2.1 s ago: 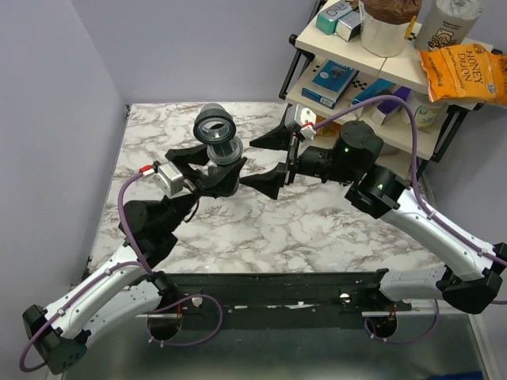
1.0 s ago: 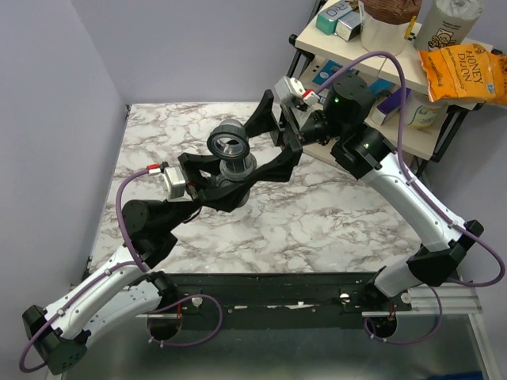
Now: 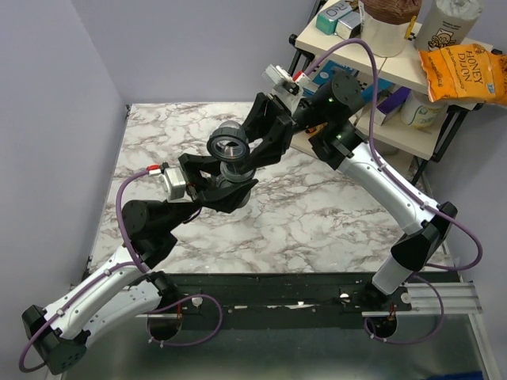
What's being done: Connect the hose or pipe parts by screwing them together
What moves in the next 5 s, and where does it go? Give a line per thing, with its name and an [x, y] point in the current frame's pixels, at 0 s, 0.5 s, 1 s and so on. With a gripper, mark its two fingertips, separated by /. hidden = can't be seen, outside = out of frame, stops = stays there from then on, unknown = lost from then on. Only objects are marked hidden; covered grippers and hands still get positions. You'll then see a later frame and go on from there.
clear elbow pipe with dark collar: [231, 150] [236, 152] [238, 148] [235, 141] [231, 136] [227, 132] [203, 146] [200, 146] [210, 154] [224, 162] [242, 164]
gray threaded pipe fitting: [234, 187] [235, 187] [233, 182] [230, 175] [227, 171] [226, 169] [220, 174] [221, 174] [227, 185] [234, 191] [239, 191]
robot's left gripper: [243, 154]/[256, 177] [246, 156]/[259, 178] [245, 155]/[260, 174] [239, 150]/[256, 167] [233, 146]/[252, 162] [230, 142]/[249, 158] [223, 137]/[243, 153] [224, 137]/[244, 154] [241, 150]/[257, 172] [255, 166]/[266, 190] [257, 168]/[268, 192]
robot's right gripper: [236, 165]/[226, 150] [240, 172]/[231, 153] [238, 166]/[237, 147] [230, 157]/[239, 140] [224, 148]/[241, 135] [219, 149]/[246, 130] [223, 157]/[251, 129] [237, 164]/[255, 125] [221, 167]/[228, 123] [225, 185]/[226, 148] [233, 174]/[234, 149]

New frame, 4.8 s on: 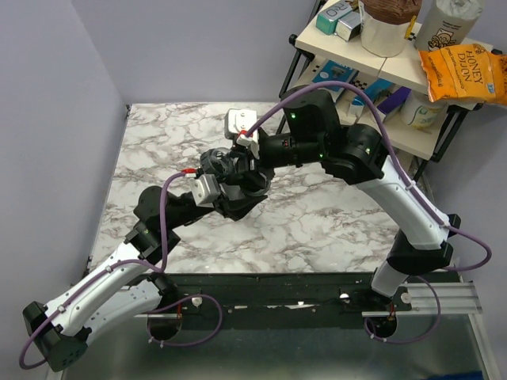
clear elbow pipe with dark collar: [233, 169] [260, 155] [249, 157] [238, 160] [240, 164] [243, 165] [249, 163] [257, 159] [265, 156] [266, 146] [263, 136]
gray threaded pipe fitting: [238, 194] [240, 185] [238, 189] [239, 198] [242, 202] [243, 201] [245, 198] [247, 195] [248, 192] [245, 183] [242, 175]
robot's left gripper: [258, 170]/[268, 194] [254, 163]/[265, 188] [250, 166]/[258, 190] [255, 171]/[261, 198] [256, 166]/[264, 194] [258, 167]/[265, 195] [257, 163]/[265, 190] [261, 159]/[270, 187] [263, 154]/[273, 181] [260, 146]/[273, 171] [253, 139]/[269, 162]
robot's right gripper: [227, 179]/[227, 155] [252, 168]/[254, 138] [237, 179]/[232, 147] [228, 179]/[217, 150] [234, 185]/[223, 156] [237, 185]/[226, 157] [237, 183]/[229, 155] [245, 179]/[239, 151] [247, 173]/[246, 145] [246, 159]/[250, 135] [242, 144]/[253, 126]

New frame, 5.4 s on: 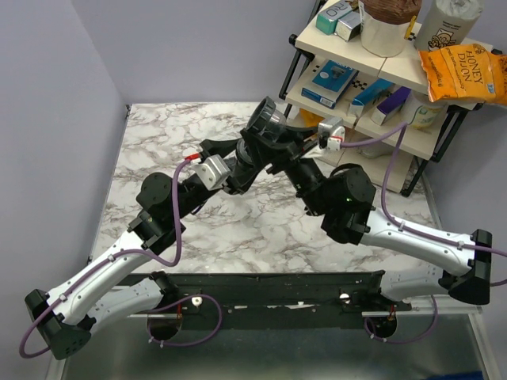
clear elbow pipe with dark collar: [261, 129] [247, 123] [235, 123] [225, 123] [221, 127] [213, 124] [209, 122] [211, 123] [215, 124] [215, 124] [224, 127]
gray threaded pipe fitting: [238, 169] [233, 168] [229, 167] [224, 166] [223, 168] [223, 169] [224, 170] [226, 171] stops
robot's left gripper: [249, 135]/[266, 157] [241, 138]/[260, 157] [235, 138]/[254, 154] [227, 133]/[248, 148] [223, 130]/[245, 147] [216, 125]/[239, 143] [217, 126]/[239, 144] [221, 128]/[242, 146] [223, 131]/[244, 149] [225, 132]/[245, 150] [228, 135]/[248, 152]
robot's right gripper: [238, 134]/[255, 124] [231, 131]/[253, 128] [220, 137]/[248, 132] [210, 138]/[248, 130] [215, 160]/[247, 139] [238, 187]/[255, 148] [253, 164]/[260, 120] [235, 157]/[233, 114] [228, 154]/[220, 111] [221, 146]/[214, 121] [224, 150]/[219, 130]

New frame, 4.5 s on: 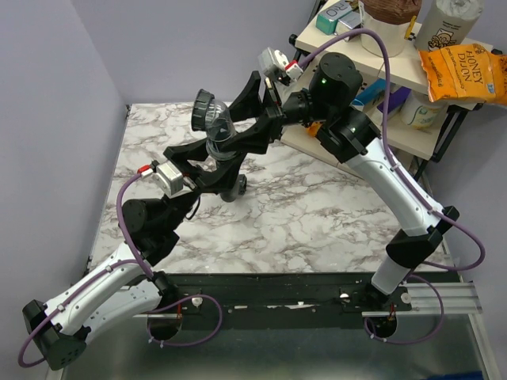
clear elbow pipe with dark collar: [215, 124] [224, 127] [233, 129] [234, 128] [239, 126] [239, 123] [238, 124] [233, 123] [242, 133] [253, 148] [260, 158]
gray threaded pipe fitting: [228, 173] [229, 172] [231, 170] [230, 169] [229, 167] hidden [229, 169] [229, 166] [234, 174] [238, 183] [241, 189]
robot's left gripper: [225, 132]/[245, 150] [228, 135]/[248, 152] [233, 136]/[253, 154] [232, 135]/[252, 153] [230, 137]/[251, 153] [226, 141]/[246, 153] [232, 136]/[252, 153] [227, 131]/[248, 148] [239, 141]/[256, 162] [253, 157]/[265, 181] [259, 164]/[268, 189]
robot's right gripper: [221, 145]/[214, 121] [224, 150]/[219, 130] [231, 150]/[233, 132] [225, 148]/[236, 132] [223, 140]/[241, 135] [221, 135]/[243, 138] [217, 140]/[255, 136] [231, 166]/[261, 147] [264, 181]/[270, 143] [269, 177]/[256, 139] [270, 173]/[247, 137]

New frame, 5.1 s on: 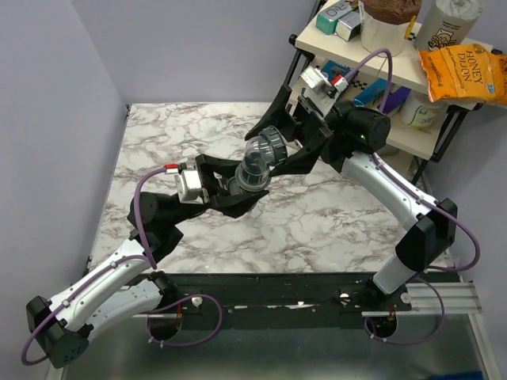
clear elbow pipe with dark collar: [261, 158] [257, 154] [258, 156] [258, 150] [249, 143] [237, 130] [228, 122] [222, 120] [234, 136] [248, 163] [253, 168]
gray threaded pipe fitting: [242, 189] [243, 188] [245, 188] [242, 181] [235, 175] [228, 167] [223, 162] [225, 158] [235, 172] [242, 193] [245, 196]
robot's left gripper: [260, 163]/[269, 189] [261, 160]/[270, 185] [261, 160]/[271, 185] [253, 151]/[267, 174] [243, 142]/[260, 163] [228, 133]/[248, 149] [225, 129]/[247, 144] [221, 125]/[243, 139] [241, 139]/[257, 160] [259, 166]/[265, 193] [262, 169]/[266, 196]
robot's right gripper: [269, 173]/[245, 139] [256, 172]/[243, 157] [258, 177]/[244, 160] [253, 167]/[248, 146] [235, 157]/[245, 138] [221, 131]/[242, 126] [212, 128]/[252, 125] [237, 147]/[269, 125] [267, 166]/[276, 128] [270, 194]/[255, 150] [257, 180]/[246, 160]

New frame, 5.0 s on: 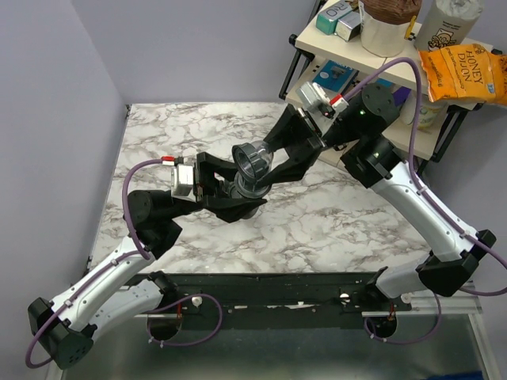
clear elbow pipe with dark collar: [253, 168] [251, 161] [240, 133] [227, 118] [220, 111] [215, 117] [236, 139] [246, 154] [246, 151] [243, 137] [240, 123]
gray threaded pipe fitting: [245, 196] [244, 193] [234, 173] [226, 163] [222, 158] [223, 158] [232, 177] [236, 186] [235, 185] [230, 174] [225, 163]
robot's left gripper: [262, 169]/[266, 196] [259, 163]/[267, 189] [243, 142]/[259, 164] [221, 130]/[243, 144] [217, 126]/[239, 140] [213, 125]/[235, 140] [243, 149]/[256, 172] [251, 160]/[259, 186] [251, 160]/[260, 186] [248, 152]/[259, 175] [235, 136]/[253, 155]
robot's right gripper: [257, 180]/[246, 160] [257, 176]/[249, 154] [236, 151]/[245, 133] [218, 122]/[240, 119] [211, 129]/[249, 122] [264, 126]/[288, 104] [257, 170]/[253, 130] [251, 175]/[239, 140] [251, 172]/[239, 152] [250, 163]/[244, 143] [230, 146]/[241, 130]

